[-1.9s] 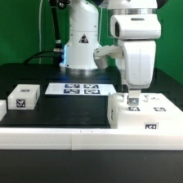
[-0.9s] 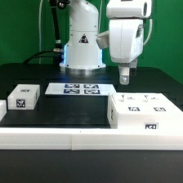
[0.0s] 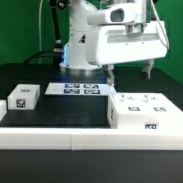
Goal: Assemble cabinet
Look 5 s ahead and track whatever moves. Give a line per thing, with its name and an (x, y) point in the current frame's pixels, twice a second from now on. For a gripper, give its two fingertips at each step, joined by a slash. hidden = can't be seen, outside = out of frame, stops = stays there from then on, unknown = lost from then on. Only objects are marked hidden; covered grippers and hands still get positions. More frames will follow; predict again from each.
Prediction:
gripper: (115, 85)/(142, 80) (115, 84)/(149, 80) (118, 84)/(154, 84) (120, 86)/(155, 85) (116, 93)/(150, 93) (116, 98)/(150, 97) (114, 106)/(147, 106) (111, 109)/(145, 108) (113, 110)/(147, 109) (123, 110)/(139, 110) (126, 110)/(135, 110)

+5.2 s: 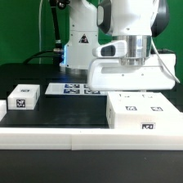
white cabinet body with doors: (141, 112) (142, 104) (140, 102) (137, 98) (135, 98) (131, 99) (129, 99) stops
gripper: (126, 110)/(135, 109) (128, 86)/(137, 86) (128, 85)/(137, 85) (129, 70)/(138, 70) (128, 66)/(137, 66) (130, 59)/(138, 59) (131, 59)/(137, 59) (121, 60)/(147, 59) (105, 62)/(141, 62) (79, 69)/(113, 69) (74, 68)/(108, 69)

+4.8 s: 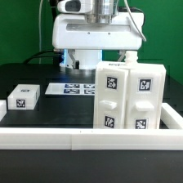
white rectangular cabinet top: (24, 97) (24, 97) (24, 97) (24, 97) (24, 97) (26, 97) (32, 89) (51, 62) (76, 37) (95, 30) (118, 24)
gripper: (79, 69)/(112, 69) (47, 70)/(81, 70) (11, 76)/(45, 76) (7, 84)/(40, 84) (9, 93)/(41, 93) (14, 94)/(36, 94) (14, 93)/(36, 93) (36, 58)/(60, 57) (63, 34)/(88, 34) (65, 33)/(91, 34) (97, 23)/(126, 24)

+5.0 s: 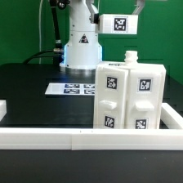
white rectangular cabinet top: (118, 24) (120, 29) (132, 36) (133, 39) (137, 47) (136, 49) (136, 50) (136, 50) stops
gripper: (97, 23)/(126, 24) (97, 25)/(126, 27) (112, 33)/(142, 34) (113, 36)/(142, 37) (116, 44)/(145, 45) (116, 48)/(145, 49) (112, 48)/(149, 49) (110, 46)/(152, 47) (105, 45)/(146, 46) (109, 46)/(150, 47) (115, 47)/(144, 47)

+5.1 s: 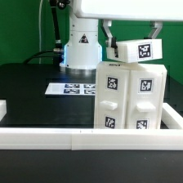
white cabinet body with doors: (130, 99) (133, 99) (140, 100) (143, 100) (145, 100) stops
white rectangular cabinet top: (135, 51) (134, 51) (140, 51) (145, 51) (148, 52) stops
gripper: (115, 47)/(144, 47) (119, 48)/(151, 49) (128, 48)/(156, 49) (135, 49)/(156, 49) (143, 49)/(154, 49) (143, 40)/(162, 36) (144, 33)/(167, 26) (137, 32)/(181, 25) (134, 32)/(181, 27) (135, 33)/(175, 30) (145, 33)/(163, 35)

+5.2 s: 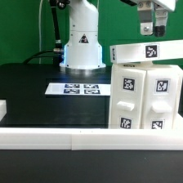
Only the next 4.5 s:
white cabinet body with doors: (145, 100) (145, 100) (145, 100) (145, 99) (144, 99) (146, 99) (147, 99) (147, 99) (150, 99) (150, 100)
white rectangular cabinet top: (149, 52) (149, 52) (149, 52) (148, 51) (147, 51) (149, 50) (152, 49) (153, 49) (150, 49) (154, 51)
gripper: (149, 34)/(158, 36) (155, 38)/(145, 39) (153, 50)/(143, 50) (150, 51)/(144, 50) (146, 50)/(147, 50) (140, 51)/(157, 51) (136, 50)/(163, 51) (134, 50)/(165, 51) (137, 51)/(168, 49) (142, 53)/(166, 50)

